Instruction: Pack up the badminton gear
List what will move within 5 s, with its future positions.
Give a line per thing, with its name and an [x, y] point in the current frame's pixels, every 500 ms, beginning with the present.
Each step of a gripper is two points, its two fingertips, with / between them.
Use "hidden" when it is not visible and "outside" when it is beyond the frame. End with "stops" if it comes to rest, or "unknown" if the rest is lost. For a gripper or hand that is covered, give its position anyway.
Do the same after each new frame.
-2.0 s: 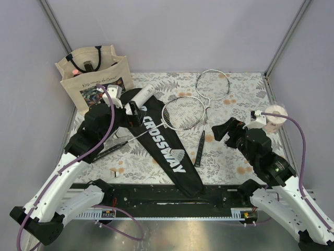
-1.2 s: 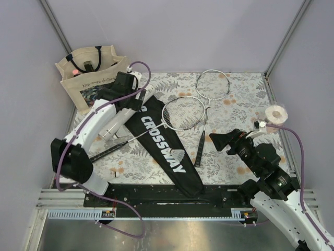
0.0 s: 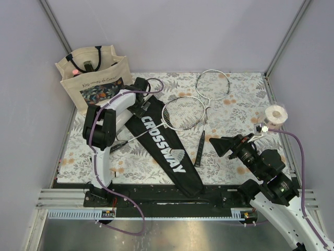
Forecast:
white shuttlecock tube: [128, 112] [128, 112] [130, 104] [131, 86] [129, 126] [117, 129] [122, 132] [125, 131] [125, 129] [114, 127] [114, 123]
clear tube cap: hidden hidden [114, 136] [141, 130] [168, 148] [164, 135] [168, 140] [169, 140] [173, 139] [185, 137] [213, 139]
robot's left gripper: [123, 108]/[135, 117] [124, 109]/[134, 116] [125, 100]/[136, 105] [126, 87]/[139, 83] [127, 130]/[130, 118] [118, 134]/[116, 122] [124, 137]/[122, 124] [125, 135]/[123, 122] [121, 132]/[119, 119] [115, 132]/[113, 119] [112, 127]/[113, 114]
robot's right gripper: [210, 138]/[221, 137] [210, 138]/[221, 137] [209, 137]/[219, 137] [199, 136]/[209, 135] [185, 136]/[190, 133] [173, 142]/[176, 139] [168, 140]/[171, 137] [170, 136]/[170, 136] [178, 134]/[178, 134] [191, 134]/[191, 134] [220, 145]/[220, 145]

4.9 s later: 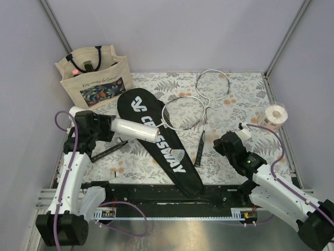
white shuttlecock tube: [114, 124] [111, 116] [108, 112] [102, 106] [94, 98] [89, 91] [92, 94] [94, 99] [95, 102] stops
clear tube cap: [211, 138] [220, 147] [220, 148] [220, 148] [220, 148] hidden hidden hidden [220, 148] stops
white shuttlecock: [111, 174] [111, 174] [111, 174] [111, 174] [111, 174] [111, 174] [111, 174] [111, 174] [111, 174] [114, 173] [143, 166]
robot's left gripper: [114, 130]/[114, 117] [110, 119]/[111, 107] [111, 118]/[112, 107] [108, 115]/[107, 103] [97, 100]/[94, 88] [93, 93]/[87, 80] [95, 98]/[90, 85] [98, 103]/[93, 90] [98, 105]/[94, 92] stops
robot's right gripper: [215, 141]/[215, 141] [224, 151]/[224, 151] [223, 148]/[226, 150] [191, 142]/[197, 143] [149, 146]/[156, 144] [119, 161]/[124, 155] [113, 171]/[118, 163] [111, 177]/[115, 168] [117, 178]/[121, 168] [115, 178]/[118, 171] [143, 167]/[147, 163]

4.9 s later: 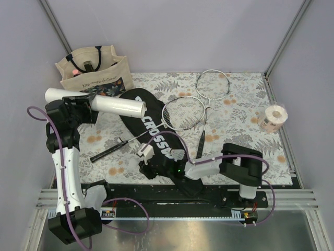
white shuttlecock tube: [95, 102] [90, 106] [88, 114] [90, 123] [93, 128] [96, 129] [100, 130] [103, 129] stops
white shuttlecock: [141, 169] [158, 143] [163, 145] [162, 147] [163, 147] [165, 143] [164, 132] [157, 122] [147, 120] [143, 120] [144, 120]
robot's left gripper: [98, 107]/[95, 94] [93, 111]/[91, 98] [86, 117]/[85, 104] [92, 130]/[93, 117] [94, 135]/[96, 122] [95, 135]/[96, 123] [102, 136]/[100, 123] [104, 134]/[100, 121] stops
robot's right gripper: [140, 170]/[144, 166] [162, 152]/[167, 151] [165, 144]/[174, 140] [158, 141]/[164, 132] [157, 147]/[160, 139] [161, 143]/[161, 143] [166, 125]/[166, 125] [157, 121]/[157, 121] [144, 121]/[144, 121] [138, 121]/[138, 121] [140, 125]/[146, 120]

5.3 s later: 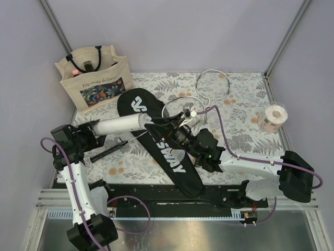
white shuttlecock tube: [102, 128] [102, 121] [100, 114] [100, 115] [100, 116] [103, 122] [104, 125] [104, 129] stops
white shuttlecock: [144, 120] [140, 116] [142, 111] [142, 112] [142, 112] [142, 115] [143, 119] [144, 124] [145, 125] [145, 125] hidden
white shuttlecock: [124, 138] [124, 138] [124, 138] [124, 138] [124, 138] [132, 133] [160, 115] [171, 113] [158, 124] [148, 124] hidden
robot's left gripper: [105, 133]/[99, 121] [104, 126]/[97, 114] [101, 118]/[93, 106] [101, 118]/[93, 106] [101, 120]/[94, 108] [105, 127]/[98, 115] [106, 129]/[100, 117] [108, 134]/[103, 122] stops
robot's right gripper: [145, 123]/[152, 118] [160, 124]/[168, 124] [136, 119]/[142, 120] [129, 129]/[134, 130] [127, 135]/[129, 136] [134, 133]/[134, 133] [165, 113]/[165, 113] [177, 113]/[177, 113] [161, 125]/[161, 125] [147, 126]/[147, 126] [137, 127]/[137, 127]

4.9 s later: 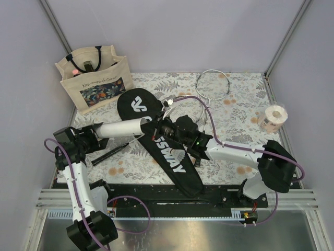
white shuttlecock: [176, 154] [176, 154] [176, 154] [176, 154] [174, 151] [174, 151] [174, 152] [174, 149] [176, 138] [177, 126] [168, 126]
robot's right gripper: [138, 127]/[138, 127] [137, 129]/[140, 128] [162, 138]/[167, 136] [180, 155]/[186, 155] [176, 153]/[181, 155] [175, 151]/[180, 153] [174, 149]/[179, 152] [175, 148]/[177, 149] [177, 144]/[177, 144] [183, 126]/[183, 126] [171, 129]/[171, 129]

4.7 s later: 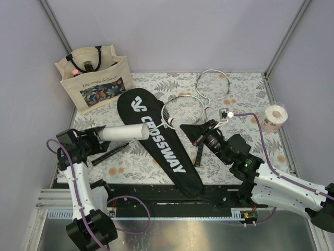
white shuttlecock: [175, 123] [162, 129] [149, 135] hidden hidden hidden hidden hidden hidden hidden hidden
white shuttlecock: [211, 112] [211, 112] [211, 112] [211, 112] [211, 112] [211, 112] [211, 112] [211, 112] [212, 111] [212, 110] [203, 110]
robot's right gripper: [181, 125]/[181, 125] [163, 129]/[163, 129] [151, 132]/[151, 132] [143, 131]/[143, 131] [141, 131]/[141, 131] [156, 131]/[160, 130] [196, 111]/[202, 112] [213, 111]/[219, 116] [209, 107]/[214, 113] [212, 109]/[212, 109] [206, 109]/[206, 109]

